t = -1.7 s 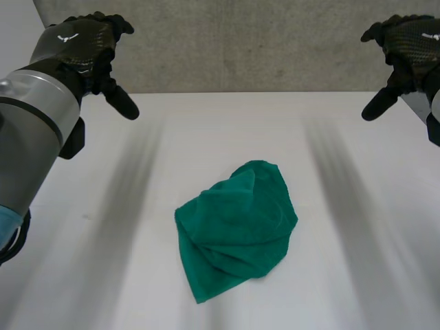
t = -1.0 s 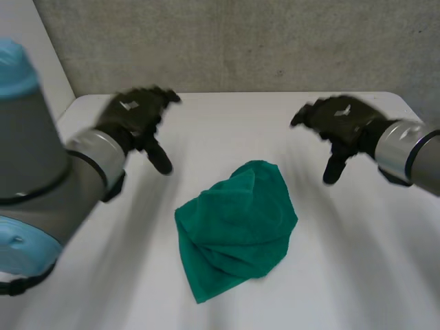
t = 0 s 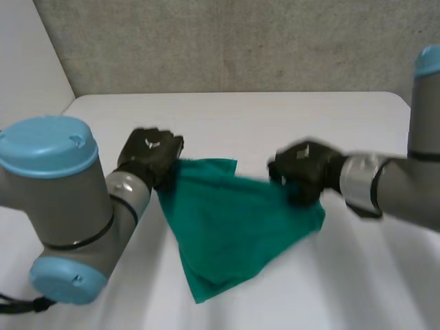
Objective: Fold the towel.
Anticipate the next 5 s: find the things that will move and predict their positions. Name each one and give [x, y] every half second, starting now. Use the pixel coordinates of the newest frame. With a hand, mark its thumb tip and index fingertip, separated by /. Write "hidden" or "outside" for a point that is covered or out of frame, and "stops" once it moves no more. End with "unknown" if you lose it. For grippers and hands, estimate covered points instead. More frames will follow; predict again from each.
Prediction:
green towel: [232, 220] [235, 206] [243, 217] [247, 228] [248, 225] [248, 221] [249, 217] [237, 164] [218, 80] [208, 89] [211, 178]
left robot hand: [167, 188]/[179, 159] [157, 226]/[171, 193] [146, 213]/[160, 165] [152, 203]/[178, 152] [163, 210]/[195, 167] [168, 213]/[200, 177] [174, 216]/[205, 188] [149, 164]/[175, 140] [104, 74]/[122, 53] [97, 95]/[109, 72] [128, 206]/[141, 174]
right robot hand: [294, 201]/[272, 177] [307, 227]/[281, 200] [309, 207]/[276, 169] [286, 208]/[254, 182] [281, 214]/[251, 197] [296, 202]/[263, 180] [310, 189]/[276, 164] [334, 135]/[304, 114] [364, 55]/[344, 43] [358, 84]/[341, 69] [325, 201]/[304, 172]

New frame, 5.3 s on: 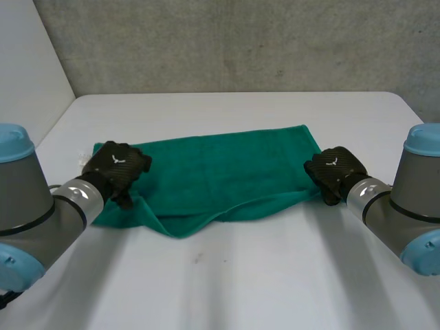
green towel: [211, 178] [211, 178] [211, 178] [219, 178] [241, 159] [217, 45] [222, 173] [230, 176] stops
left robot hand: [128, 206]/[148, 167] [120, 211]/[143, 179] [115, 216]/[138, 183] [117, 211]/[137, 184] [98, 154]/[109, 131] [77, 26]/[84, 3] [120, 196]/[130, 171] [115, 196]/[124, 170] [109, 190]/[118, 164] [111, 193]/[120, 168] [111, 195]/[120, 168]
right robot hand: [330, 202]/[308, 172] [332, 199]/[310, 169] [333, 200]/[310, 169] [345, 197]/[319, 168] [383, 155]/[353, 132] [392, 7]/[378, 0] [335, 208]/[314, 178] [346, 203]/[333, 164] [345, 229]/[329, 199] [344, 225]/[329, 197] [353, 230]/[336, 199]

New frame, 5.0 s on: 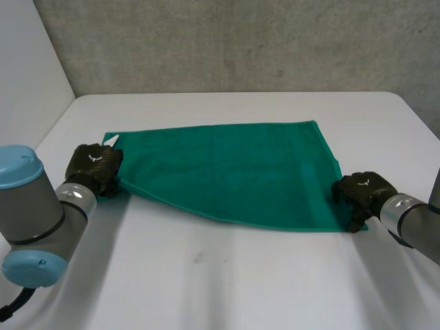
green towel: [229, 174] [229, 174] [228, 172] [225, 169] [223, 174] [222, 181] [222, 183] [222, 183] [229, 196] [239, 205] [236, 178]
left robot hand: [111, 195]/[120, 168] [111, 195]/[120, 168] [111, 195]/[120, 169] [111, 196]/[120, 170] [113, 203]/[129, 172] [117, 211]/[140, 175] [111, 221]/[138, 189] [102, 220]/[128, 194] [77, 237]/[98, 213] [74, 232]/[93, 208] [104, 151]/[113, 129]
right robot hand: [353, 230]/[336, 199] [352, 229]/[336, 198] [351, 223]/[336, 192] [354, 208]/[339, 183] [360, 209]/[342, 183] [365, 214]/[345, 186] [365, 218]/[345, 190] [365, 220]/[344, 191] [386, 235]/[360, 208] [401, 232]/[372, 208] [364, 163]/[351, 142]

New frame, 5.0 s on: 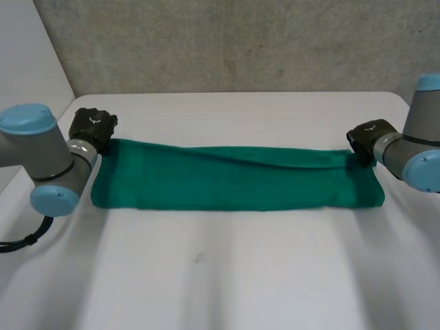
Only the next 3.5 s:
left robot hand: [104, 151]/[113, 129] [124, 149]/[135, 114] [124, 144]/[135, 86] [123, 154]/[132, 95] [122, 164]/[129, 103] [119, 168]/[125, 107] [183, 171]/[195, 111] [178, 198]/[190, 145]
right robot hand: [364, 163]/[351, 142] [353, 157]/[343, 118] [363, 169]/[349, 123] [319, 159]/[298, 119] [275, 149]/[248, 115] [187, 198]/[162, 175] [279, 190]/[257, 140] [307, 206]/[293, 181]

